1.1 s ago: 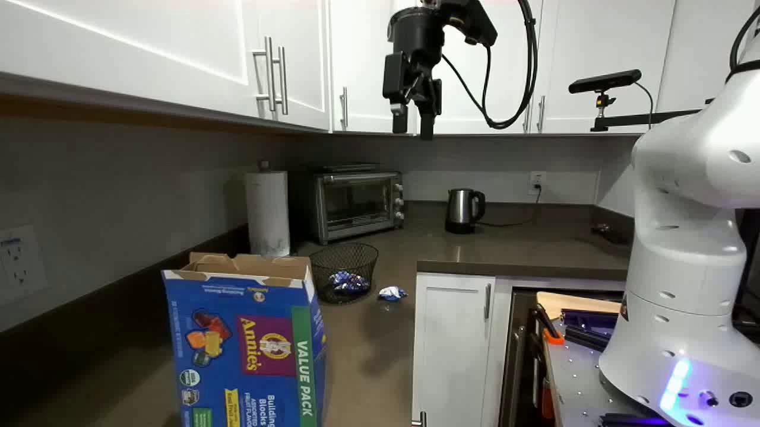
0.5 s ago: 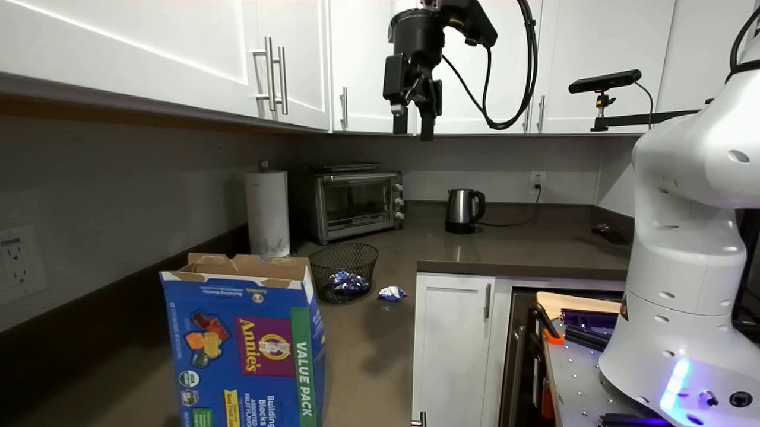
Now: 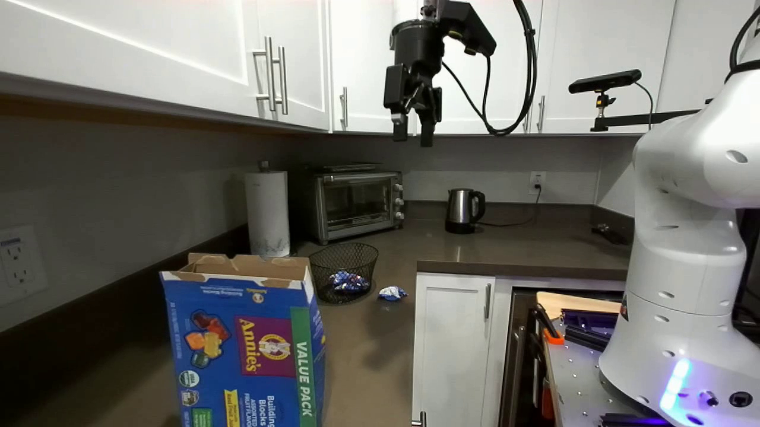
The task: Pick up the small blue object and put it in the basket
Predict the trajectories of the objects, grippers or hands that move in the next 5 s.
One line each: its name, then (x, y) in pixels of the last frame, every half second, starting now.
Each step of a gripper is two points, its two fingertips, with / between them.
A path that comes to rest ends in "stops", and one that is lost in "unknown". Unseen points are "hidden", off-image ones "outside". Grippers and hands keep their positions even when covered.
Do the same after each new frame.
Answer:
gripper: (427, 148)/(401, 144) (421, 164)/(402, 167) (426, 177)/(410, 182) (422, 194)/(406, 201) (423, 220)/(409, 232) (425, 243)/(412, 257) (422, 249)/(409, 264) (413, 264)/(400, 279) (411, 275)/(400, 292) (401, 282)/(391, 298) (395, 290)/(391, 297)

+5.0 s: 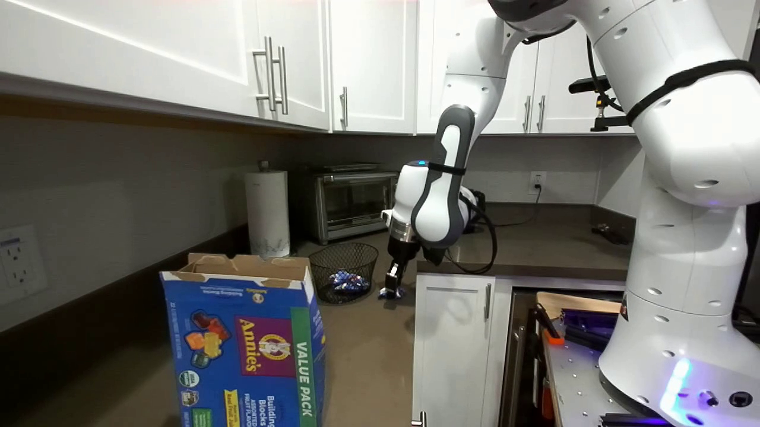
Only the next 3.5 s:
small blue and white snack packet: (391, 293) (396, 287) (403, 266) (390, 240) (370, 233) (352, 259) (344, 281) (344, 281)
gripper: (395, 290)/(391, 297) (400, 285)/(398, 289) (410, 267)/(408, 270) (396, 240)/(395, 243) (373, 230)/(371, 233) (364, 237)/(359, 245) (368, 232)/(359, 248) unknown

